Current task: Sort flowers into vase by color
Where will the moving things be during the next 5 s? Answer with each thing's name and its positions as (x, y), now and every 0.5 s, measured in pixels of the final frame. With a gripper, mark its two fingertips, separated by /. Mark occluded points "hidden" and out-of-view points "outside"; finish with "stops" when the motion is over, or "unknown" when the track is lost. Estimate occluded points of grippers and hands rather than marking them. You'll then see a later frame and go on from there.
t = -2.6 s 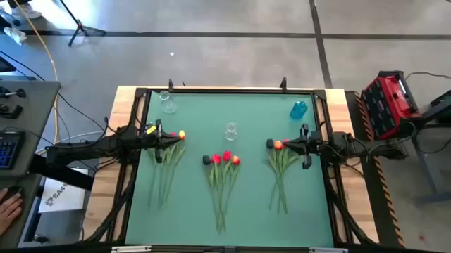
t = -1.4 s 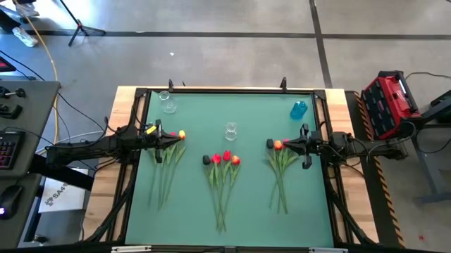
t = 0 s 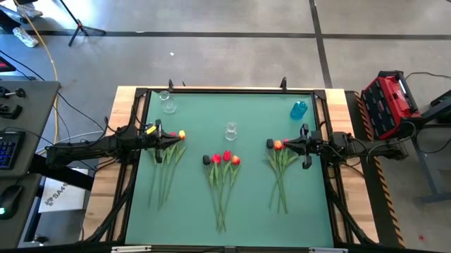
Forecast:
yellow tulip: (175, 160) (175, 160) (175, 160) (175, 160) (175, 160) (175, 160) (175, 161) (173, 162) (203, 123) (221, 96) (228, 96)
robot's left gripper: (180, 140)/(180, 140) (180, 138)/(180, 138) (178, 129)/(178, 129) (177, 125)/(177, 125) (184, 133)/(185, 134) (181, 140)/(183, 140) (179, 147)/(181, 148) (183, 147)/(183, 147) (212, 124)/(212, 124) (222, 86)/(222, 86) (231, 85)/(231, 85)
robot's right gripper: (283, 144)/(283, 144) (283, 144)/(283, 144) (286, 136)/(286, 136) (290, 126)/(290, 126) (274, 132)/(274, 132) (271, 131)/(271, 131) (274, 128)/(278, 125) (273, 127)/(278, 125) (275, 126)/(277, 124) (276, 125)/(278, 124) (277, 130)/(278, 130)

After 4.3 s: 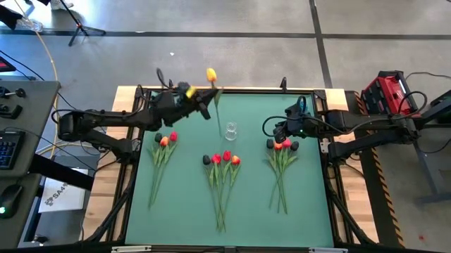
yellow tulip: (216, 98) (226, 94) (230, 98) (230, 106) (227, 107) (224, 104) stops
robot's left gripper: (218, 89)/(218, 89) (229, 84)/(229, 85) (233, 90)/(233, 90) (232, 97)/(232, 98) (227, 98)/(230, 102) (223, 96)/(226, 100) (221, 106)/(223, 111) (204, 122)/(207, 126) (193, 143)/(197, 146) (206, 155)/(209, 157) (203, 154)/(206, 157)
robot's right gripper: (276, 125)/(278, 124) (277, 129)/(278, 129) (277, 129)/(278, 128) (278, 127)/(278, 127) (278, 127)/(278, 127) (278, 126)/(279, 126) (279, 123)/(279, 123) (279, 121)/(280, 121) (279, 121)/(280, 121) (278, 129)/(278, 129) (254, 150)/(255, 150)

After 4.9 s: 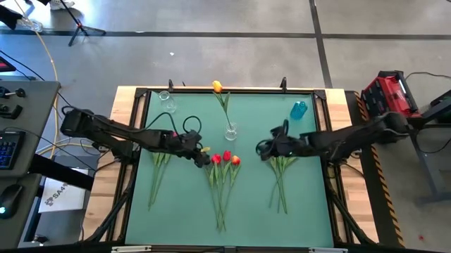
orange tulip: (232, 180) (232, 180) (232, 180) (234, 176) (238, 158) (240, 127) (242, 97) (237, 98) (234, 104) stops
robot's left gripper: (206, 154)/(209, 157) (198, 153)/(201, 156) (193, 157)/(196, 160) (194, 156)/(196, 159) (195, 154)/(197, 158) (197, 153)/(200, 156) (198, 153)/(201, 156) (198, 153)/(201, 155) (198, 149)/(201, 152) stops
robot's right gripper: (256, 147)/(256, 147) (237, 166)/(242, 164) (234, 168)/(239, 167) (235, 165)/(236, 165) (239, 136)/(239, 136) (246, 96)/(246, 96) (243, 85)/(243, 85) (236, 86)/(236, 86) (234, 91)/(234, 91) (233, 102)/(237, 99) (249, 103)/(256, 101)

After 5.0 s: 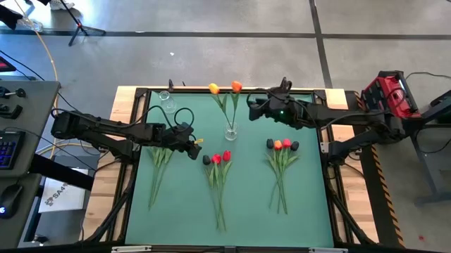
orange tulip: (279, 169) (279, 169) (279, 169) (279, 169) (280, 169) (274, 163) (263, 146) (262, 129) (251, 120) (239, 112) (233, 107)
robot's right gripper: (249, 103)/(256, 101) (274, 142)/(279, 141) (278, 153)/(281, 152) (276, 151)/(279, 150) (279, 148)/(279, 148) (264, 148)/(264, 148) (253, 131)/(253, 131) (262, 109)/(262, 109) (248, 89)/(248, 89) (240, 89)/(240, 89) (232, 98)/(233, 97)

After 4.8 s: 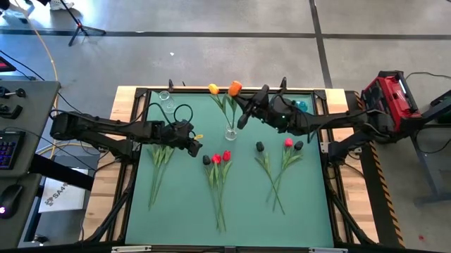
orange tulip: (159, 167) (159, 167) (159, 167) (159, 167) (159, 167) (159, 167) (159, 167) (159, 166) (161, 166) (166, 164) (180, 154)
robot's left gripper: (198, 143)/(201, 146) (183, 139)/(186, 141) (176, 140)/(179, 141) (177, 142)/(179, 143) (177, 143)/(179, 145) (169, 149)/(172, 150) (162, 147)/(165, 147) (162, 148)/(165, 148) (166, 146)/(166, 146) (169, 146)/(169, 146) (191, 137)/(191, 137)
robot's right gripper: (233, 95)/(233, 95) (231, 100)/(235, 95) (236, 100)/(241, 95) (235, 95)/(243, 88) (240, 102)/(249, 98) (246, 100)/(256, 96) (248, 102)/(258, 98) (246, 106)/(256, 101) (249, 109)/(259, 103) (247, 112)/(256, 106) (261, 109)/(265, 104)

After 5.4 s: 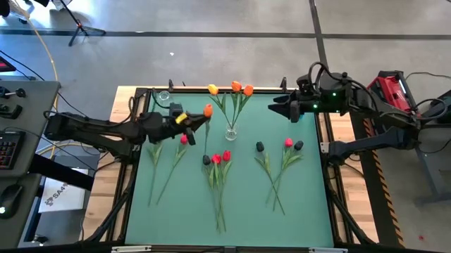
orange tulip: (207, 129) (215, 112) (222, 103) (224, 106) (226, 109) (224, 112) (218, 114) stops
robot's left gripper: (209, 115)/(209, 115) (211, 99)/(211, 99) (219, 90)/(219, 90) (224, 94)/(224, 94) (224, 96)/(226, 99) (221, 98)/(225, 103) (217, 99)/(222, 105) (216, 92)/(221, 98) (190, 98)/(195, 102) (183, 124)/(189, 127) (181, 132)/(187, 135)
robot's right gripper: (269, 107)/(274, 102) (270, 110)/(275, 105) (271, 115)/(278, 109) (271, 116)/(278, 110) (272, 114)/(280, 108) (272, 112)/(281, 106) (273, 110)/(282, 105) (273, 110)/(282, 105) (280, 112)/(291, 107) (278, 118)/(291, 112) (274, 128)/(286, 122)

